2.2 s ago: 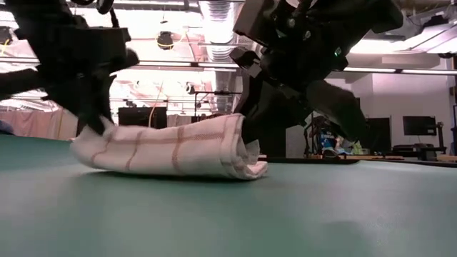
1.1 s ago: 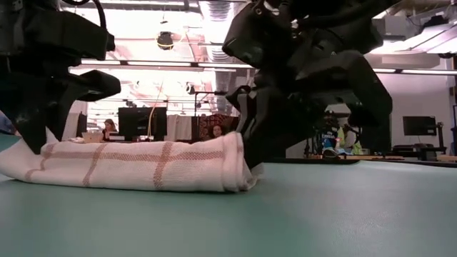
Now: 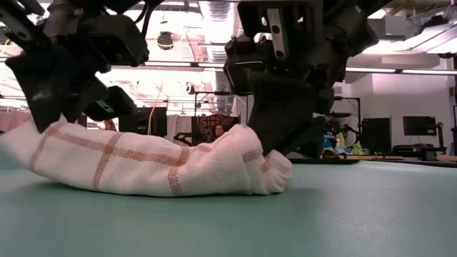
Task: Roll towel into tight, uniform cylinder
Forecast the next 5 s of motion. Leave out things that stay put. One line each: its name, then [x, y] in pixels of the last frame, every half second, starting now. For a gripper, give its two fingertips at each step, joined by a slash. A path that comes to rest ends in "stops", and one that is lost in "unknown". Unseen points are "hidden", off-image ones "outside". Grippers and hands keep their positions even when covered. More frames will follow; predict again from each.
white towel with red stripes: [149, 161] [190, 166] [203, 167] [210, 167] [226, 168] [245, 170] [279, 173] [287, 173] [286, 173] [293, 173] [305, 173]
left gripper: [41, 133]/[67, 127] [75, 151]/[96, 145] [72, 155]/[107, 150] [50, 129]/[90, 125] [82, 170]/[115, 151] [103, 180]/[128, 161] [105, 176]/[127, 161] [157, 145]/[177, 132] [165, 150]/[184, 143] [168, 159]/[185, 154] [179, 164]/[192, 159]
right gripper: [264, 155]/[251, 140] [319, 154]/[301, 139] [336, 155]/[317, 140] [340, 155]/[322, 141] [342, 155]/[324, 141] [354, 166]/[337, 145] [420, 172]/[398, 146] [437, 174]/[414, 146] [436, 174]/[413, 146] outside outside

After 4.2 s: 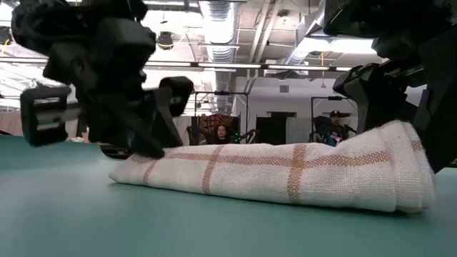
white towel with red stripes: [286, 173] [298, 173] [309, 173] [314, 174] [314, 176] [311, 175] [302, 174] [292, 173] [284, 166] [282, 158] [305, 160]
left gripper: [162, 156]/[181, 151] [173, 161]/[188, 156] [183, 166]/[194, 161] [187, 168]/[197, 163] [187, 168]/[197, 163] [187, 168]/[197, 163] [184, 168]/[194, 163] [179, 167]/[189, 162] [174, 167]/[184, 162] [169, 166]/[180, 161] [164, 172]/[173, 167]
right gripper: [435, 173]/[412, 146] outside outside outside [397, 144]/[456, 178] [383, 162]/[453, 207] [387, 165]/[437, 195] [390, 172]/[414, 175] [383, 154]/[392, 144] [368, 136]/[379, 130] [382, 144]/[393, 137]

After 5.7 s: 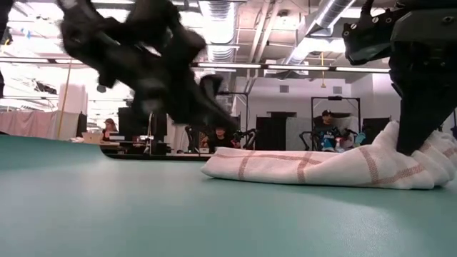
white towel with red stripes: [337, 165] [340, 165] [339, 163] [320, 163] [301, 162] [282, 161] [278, 163] [276, 165] [281, 161] [270, 160] [256, 159]
left gripper: [233, 130]/[239, 126] [251, 155]/[257, 151] [232, 158]/[239, 154] [200, 158]/[207, 155] [169, 159]/[176, 155] [137, 159]/[145, 156] [176, 125]/[185, 122] [192, 149]/[202, 146] [192, 160]/[202, 156] [184, 161]/[194, 157] [175, 161]/[185, 157]
right gripper: [404, 155]/[414, 147] [407, 156]/[417, 148] [417, 153]/[427, 146] [405, 153]/[415, 145] [393, 152]/[403, 144] [381, 151]/[391, 143] [376, 151]/[386, 144] [377, 152]/[387, 145] [380, 142]/[390, 135] [362, 136]/[373, 130] [339, 133]/[349, 127]

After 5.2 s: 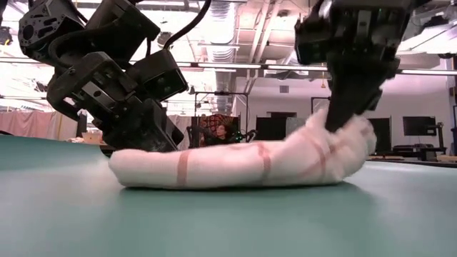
white towel with red stripes: [250, 159] [246, 156] [240, 154] [234, 153] [227, 151] [223, 149] [224, 151] [227, 158] [226, 160] [224, 157] [222, 158]
left gripper: [171, 161]/[181, 157] [171, 161]/[181, 157] [171, 161]/[181, 157] [170, 161]/[180, 157] [146, 144]/[155, 140] [139, 129]/[147, 124] [178, 134]/[185, 128] [177, 148]/[183, 144] [162, 155]/[169, 151] [155, 156]/[163, 152] [152, 156]/[160, 152]
right gripper: [329, 131]/[340, 126] [328, 139]/[338, 134] [320, 145]/[329, 140] [312, 152]/[322, 146] [309, 155]/[319, 150] [306, 156]/[316, 151] [306, 156]/[316, 151] [306, 156]/[316, 151] [303, 154]/[313, 149] [321, 153]/[318, 146] [298, 151]/[297, 146]

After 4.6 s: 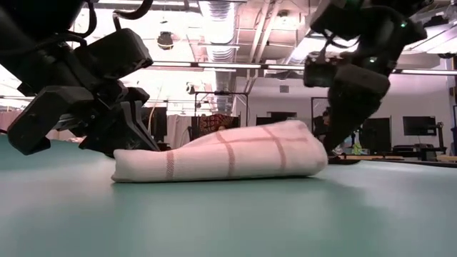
white towel with red stripes: [224, 156] [221, 159] [218, 162] [214, 161] [215, 161] [214, 162] [214, 163] [214, 165] [216, 165] [224, 163] [223, 163]
left gripper: [154, 156]/[162, 152] [152, 156]/[160, 152] [149, 156]/[158, 152] [141, 156]/[150, 151] [150, 127]/[157, 123] [164, 125]/[170, 121] [189, 152]/[195, 148] [181, 156]/[188, 152] [183, 155]/[189, 152] [176, 153]/[183, 150] [184, 131]/[189, 127]
right gripper: [326, 153]/[320, 146] [292, 151]/[291, 146] [258, 149]/[263, 147] [241, 148]/[248, 146] [243, 149]/[250, 147] [241, 150]/[248, 148] [240, 151]/[247, 148] [239, 151]/[246, 148] [242, 150]/[249, 148] [246, 150]/[253, 148] [246, 150]/[253, 148]

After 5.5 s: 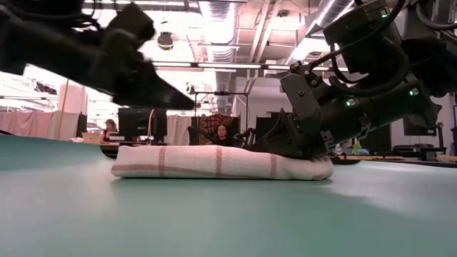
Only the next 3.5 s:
left gripper: [191, 109]/[195, 104] [231, 160]/[236, 153] [223, 158]/[228, 151] [229, 137]/[233, 133] [229, 153]/[235, 150] [227, 154]/[233, 150] [226, 154]/[232, 151] [215, 153]/[220, 149]
right gripper: [246, 151]/[253, 148] [245, 151]/[252, 149] [244, 152]/[251, 150] [246, 151]/[253, 149] [246, 151]/[253, 149] [244, 128]/[250, 125] [238, 137]/[244, 134] [236, 149]/[243, 147]

